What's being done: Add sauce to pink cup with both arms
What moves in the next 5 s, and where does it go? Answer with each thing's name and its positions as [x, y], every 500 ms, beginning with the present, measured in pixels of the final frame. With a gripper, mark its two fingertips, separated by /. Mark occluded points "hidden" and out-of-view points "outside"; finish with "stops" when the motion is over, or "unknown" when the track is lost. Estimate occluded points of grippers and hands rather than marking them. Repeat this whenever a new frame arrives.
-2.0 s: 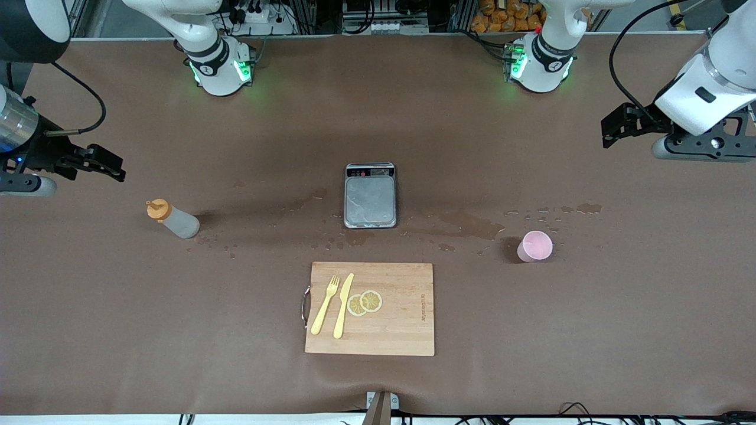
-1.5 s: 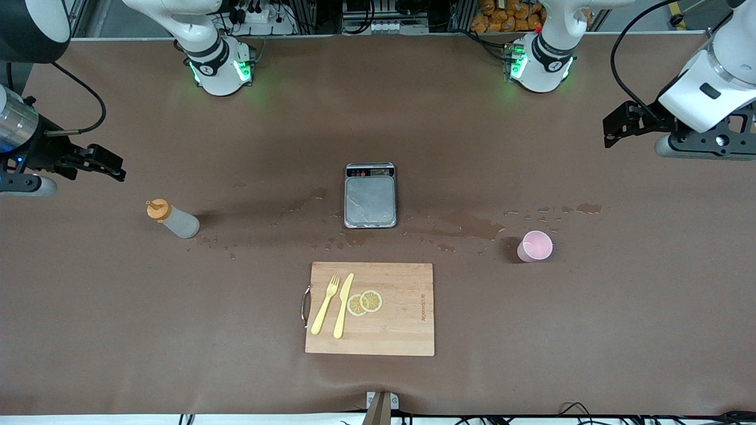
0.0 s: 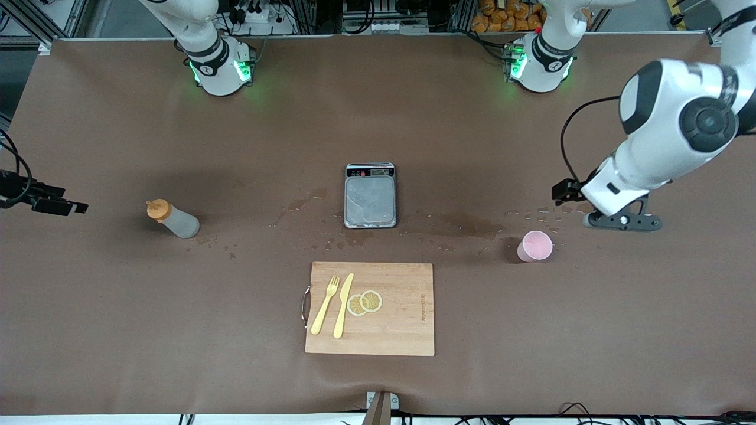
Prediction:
pink cup: [535, 247] [535, 247] [535, 247] [535, 247] [535, 247] [535, 247] [536, 247] [537, 248] [501, 226] [429, 195] [387, 184]
robot's left gripper: [558, 203]/[598, 206] [539, 237]/[575, 239] [539, 244]/[573, 245] [538, 249]/[571, 250] [534, 250]/[565, 251] [532, 246]/[560, 247] [541, 245]/[546, 245] [549, 249]/[550, 249] [512, 227]/[514, 227] [443, 194]/[444, 194] [396, 179]/[398, 178]
robot's right gripper: [64, 193]/[86, 208] [88, 195]/[99, 216] [117, 205]/[116, 232] [138, 209]/[134, 239] [160, 210]/[157, 240] [169, 209]/[168, 239] [177, 208]/[177, 237] [187, 210]/[188, 231] [188, 214]/[188, 228] [188, 216]/[189, 228] [194, 220]/[195, 232]

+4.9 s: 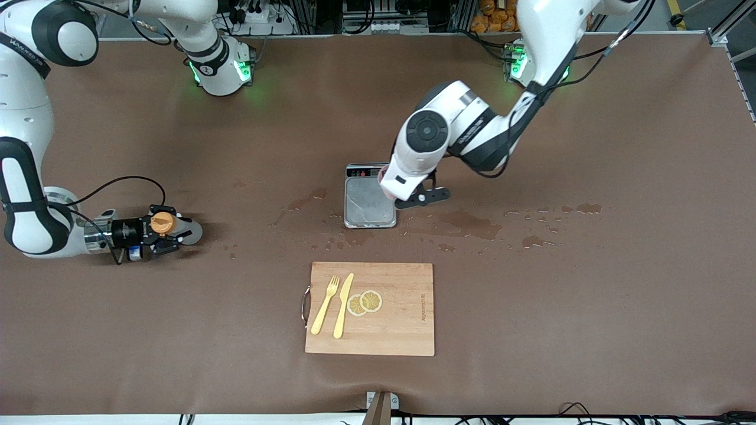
sauce bottle with orange cap: [177, 227] [175, 231] [193, 228] [208, 227] [247, 217] [272, 208] [293, 195] [308, 180] [319, 174] stops
pink cup: [392, 184] [373, 185] [365, 186] stops
robot's left gripper: [404, 179]/[405, 179] [385, 183]/[386, 183] [374, 183]/[375, 182] [362, 191]/[382, 187] [372, 209]/[405, 202] [431, 228]/[467, 223] [517, 234]/[555, 234] [550, 225]/[591, 228] [578, 195]/[623, 198] [615, 155]/[665, 159] [616, 149]/[666, 155]
robot's right gripper: [192, 219]/[193, 231] [191, 222]/[194, 235] [209, 218]/[212, 231] [219, 217]/[222, 229] [252, 207]/[254, 219] [275, 198]/[275, 209] [284, 183]/[283, 194] [295, 167]/[294, 178] [294, 159]/[292, 169] stops

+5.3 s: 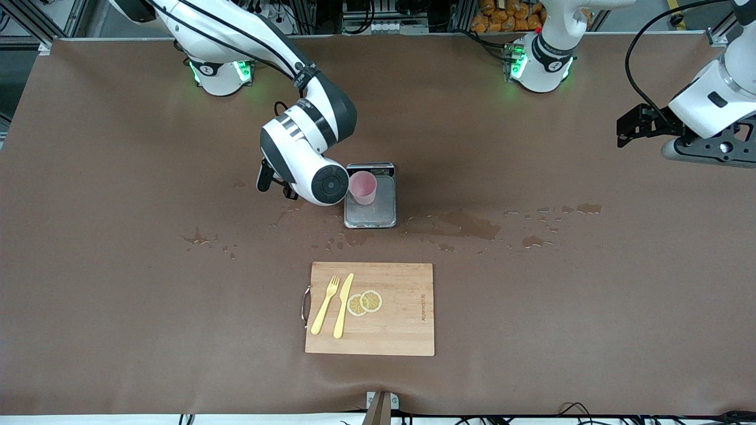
sauce bottle with orange cap: [323, 175] [303, 178] [281, 183] [235, 186] [188, 190] [155, 196] [123, 203] [134, 207] [148, 211] [154, 212] [158, 214]
robot's left gripper: [620, 144]/[671, 150] [621, 148]/[671, 154] [630, 151]/[680, 155] [634, 151]/[685, 155] [634, 151]/[685, 155] [633, 149]/[684, 155] [633, 148]/[684, 153] [637, 148]/[688, 153] stops
robot's right gripper: [292, 162]/[289, 172] [282, 167]/[280, 178] [271, 170]/[269, 181] [227, 176]/[228, 188] [200, 180]/[204, 191] [163, 185]/[167, 196] [142, 193]/[144, 203] [150, 197]/[150, 206] [165, 202]/[166, 211] [172, 204]/[173, 212] [171, 199]/[174, 218]

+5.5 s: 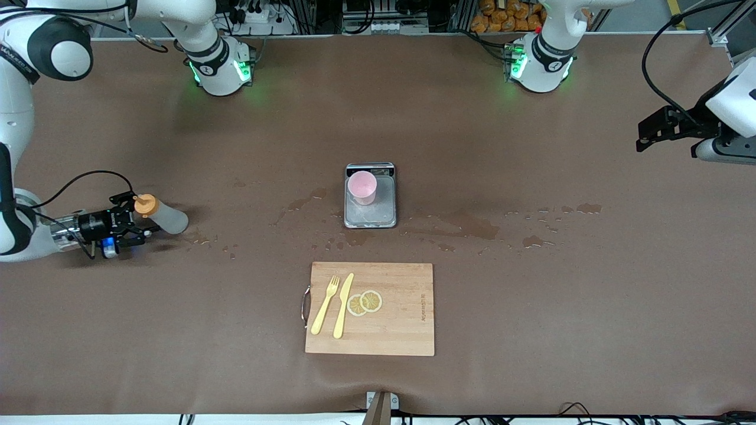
robot's right gripper: [155, 198]/[160, 226] [123, 198]/[129, 226] [109, 200]/[118, 227] [127, 192]/[148, 214] [120, 186]/[151, 202] [97, 171]/[132, 182] [95, 173]/[135, 174] [72, 150]/[115, 152] [71, 154]/[113, 156] [60, 157]/[106, 159] [50, 161]/[97, 164]

